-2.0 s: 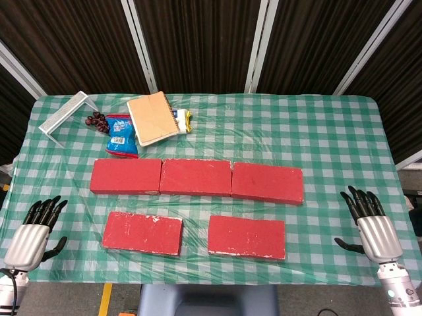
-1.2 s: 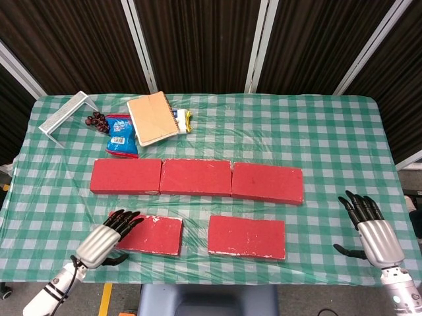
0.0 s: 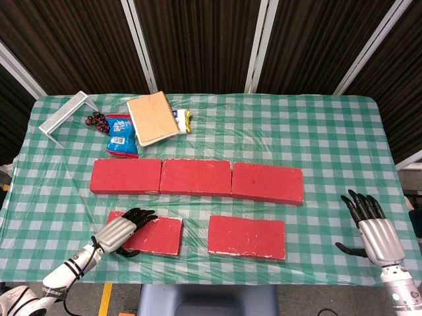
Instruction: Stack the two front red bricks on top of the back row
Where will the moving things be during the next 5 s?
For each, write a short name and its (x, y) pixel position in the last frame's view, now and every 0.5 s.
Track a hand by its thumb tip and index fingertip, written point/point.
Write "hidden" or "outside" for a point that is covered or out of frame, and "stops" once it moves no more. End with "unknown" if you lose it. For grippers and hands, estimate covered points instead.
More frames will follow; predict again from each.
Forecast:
red brick with chipped paint: (142, 233) (143, 232) (143, 229) (144, 215) (148, 189) (154, 172) (160, 171) stops
left robot hand: (139, 251)/(158, 217) (138, 250)/(156, 215) (138, 248)/(155, 214) (140, 233)/(154, 198) (146, 208)/(158, 172) (153, 190)/(164, 155) (159, 189)/(171, 155) (158, 189)/(171, 155) (157, 189)/(169, 156) (156, 189)/(167, 153) (156, 190)/(169, 156)

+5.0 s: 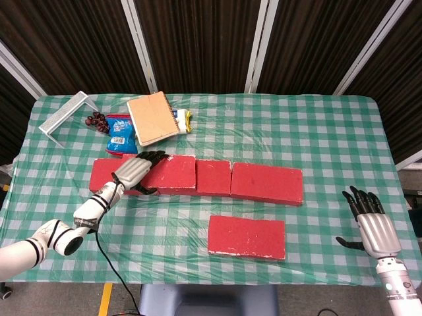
red brick with chipped paint: (247, 237) (247, 237) (247, 237) (247, 237) (247, 237) (246, 238) (245, 237) (243, 208) (242, 175) (241, 171) (237, 174)
left robot hand: (156, 190)/(169, 156) (154, 191)/(167, 156) (149, 195)/(163, 159) (130, 208)/(142, 171) (101, 226)/(109, 189) (95, 228)/(101, 191) (94, 227)/(100, 190) (93, 226)/(97, 189) (89, 221)/(93, 184) (87, 218)/(90, 181) (87, 218)/(90, 181)
right robot hand: (336, 238)/(343, 192) (337, 238)/(343, 192) (330, 242)/(334, 196) (303, 252)/(301, 205) (260, 260)/(252, 215) (250, 261)/(240, 217) (248, 258)/(240, 218) (247, 231)/(239, 190) (246, 195)/(236, 157) (244, 189)/(234, 153) (241, 191)/(230, 157)

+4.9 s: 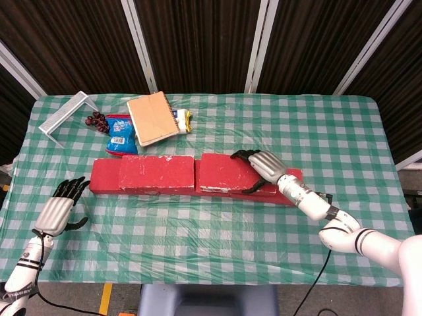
red brick with chipped paint: (238, 174) (234, 174) (232, 174) (231, 175) (230, 175) (230, 175) (230, 175) (230, 175) (226, 176) stops
left robot hand: (87, 218)/(90, 181) (88, 219)/(91, 181) (89, 219)/(92, 181) (89, 218)/(92, 181) (90, 218)/(92, 181) (90, 219)/(93, 182) (90, 219)/(93, 182) (90, 219)/(93, 182) (90, 219)/(93, 182) (88, 218)/(91, 180) (74, 213)/(71, 176)
right robot hand: (242, 192)/(231, 157) (238, 191)/(228, 157) (235, 191)/(225, 156) (234, 191)/(223, 153) (234, 194)/(223, 154) (243, 194)/(232, 154) (277, 199)/(269, 162) (281, 203)/(274, 169) (270, 205)/(264, 172) (281, 206)/(275, 163) (321, 228)/(328, 183)

